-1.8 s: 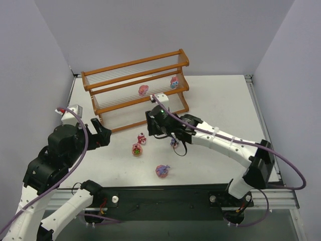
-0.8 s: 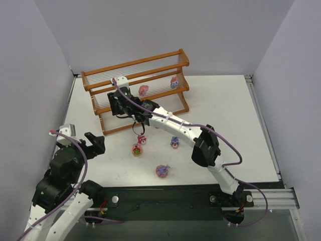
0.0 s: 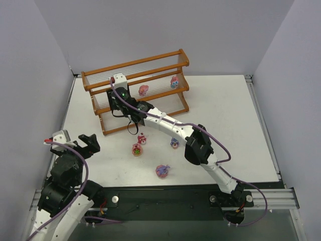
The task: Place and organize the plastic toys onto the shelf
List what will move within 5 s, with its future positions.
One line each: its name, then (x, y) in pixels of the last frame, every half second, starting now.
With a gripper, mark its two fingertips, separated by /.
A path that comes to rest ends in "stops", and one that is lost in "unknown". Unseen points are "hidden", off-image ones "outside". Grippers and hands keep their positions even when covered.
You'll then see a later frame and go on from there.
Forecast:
robot's left gripper: (76, 141)/(95, 134) (77, 141)/(95, 134) (77, 141)/(95, 135) (77, 141)/(96, 135) (77, 141)/(96, 135) (79, 141)/(98, 135) (106, 138)/(122, 142) (122, 136)/(134, 148) (125, 139)/(134, 153) (128, 143)/(133, 151) (127, 144)/(132, 151)
robot's right gripper: (111, 99)/(118, 97) (113, 99)/(120, 97) (111, 99)/(118, 97) (110, 99)/(117, 98) (111, 99)/(117, 98) (114, 104)/(121, 102) (126, 115)/(134, 113) (132, 138)/(138, 136) (125, 145)/(132, 143) (122, 149)/(129, 147) (120, 149)/(129, 145)

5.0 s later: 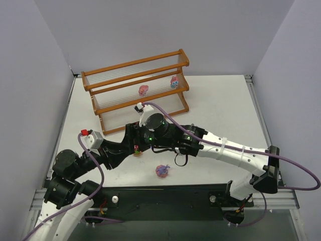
pink and white figurine with bow: hidden (119, 141) (117, 140) (115, 138) (115, 136) (113, 126) (111, 115) (110, 104) (109, 100) (108, 99) (109, 97)
robot's left gripper: (127, 145)/(131, 151) (121, 144)/(126, 149) (117, 141)/(122, 146) (117, 140)/(122, 144) (116, 139)/(121, 143) (95, 142)/(108, 144) (82, 144)/(96, 140) stops
robot's right gripper: (119, 149)/(129, 144) (115, 150)/(126, 141) (111, 149)/(120, 142) (109, 145)/(119, 138) (111, 141)/(115, 139) (106, 135)/(113, 132) (109, 122)/(115, 119) (105, 104)/(112, 101) (105, 101)/(111, 99) (103, 98)/(109, 96) (105, 98)/(111, 96)

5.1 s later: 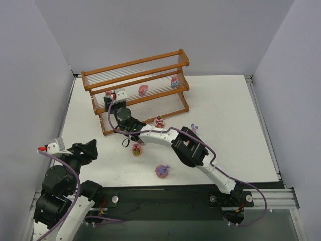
robot's left gripper: (81, 143)/(95, 139) (81, 144)/(95, 139) (81, 144)/(95, 139) (81, 144)/(95, 139) (80, 144)/(94, 139) (83, 143)/(97, 139) (87, 143)/(101, 140) stops
robot's right gripper: (105, 97)/(111, 95) (105, 97)/(111, 95) (101, 99)/(114, 95) (101, 102)/(117, 97) (106, 110)/(123, 103) (136, 142)/(154, 134) (160, 167)/(177, 163) (157, 172)/(172, 169) (158, 168)/(167, 167) (161, 163)/(163, 163) (163, 133)/(165, 133)

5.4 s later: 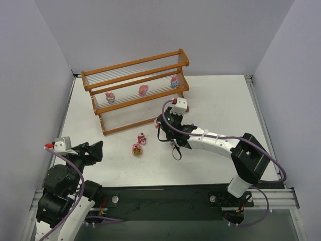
robot's right gripper: (168, 117)/(170, 117) (165, 109)/(167, 110) (167, 104)/(169, 104) (169, 104)/(170, 105) (168, 104)/(169, 105) (167, 104)/(168, 104) (167, 102)/(170, 104) (164, 101)/(172, 105) (159, 106)/(169, 109) (150, 114)/(160, 114) (151, 116)/(155, 116)

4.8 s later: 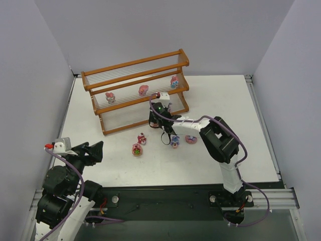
pink bear with strawberry cake: (156, 123) hidden hidden hidden (153, 135) stops
robot's right gripper: (151, 115)/(156, 115) (150, 124)/(155, 123) (148, 130)/(150, 130) (150, 134)/(159, 132) (169, 135)/(180, 137) (172, 137)/(179, 138) (170, 134)/(175, 135) (155, 117)/(160, 117) (142, 111)/(147, 111) (137, 110)/(142, 109) (136, 111)/(141, 110)

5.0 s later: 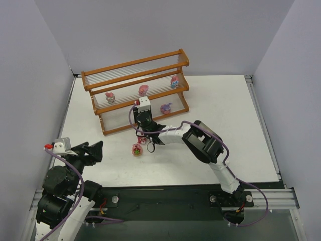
robot's right gripper: (136, 111)/(141, 110) (136, 111)/(140, 109) (137, 110)/(141, 109) (135, 109)/(141, 108) (135, 109)/(141, 108) (137, 111)/(144, 109) (141, 109)/(146, 108) (147, 110)/(147, 110) (147, 111)/(147, 111) (146, 114)/(146, 114) (145, 115)/(145, 115)

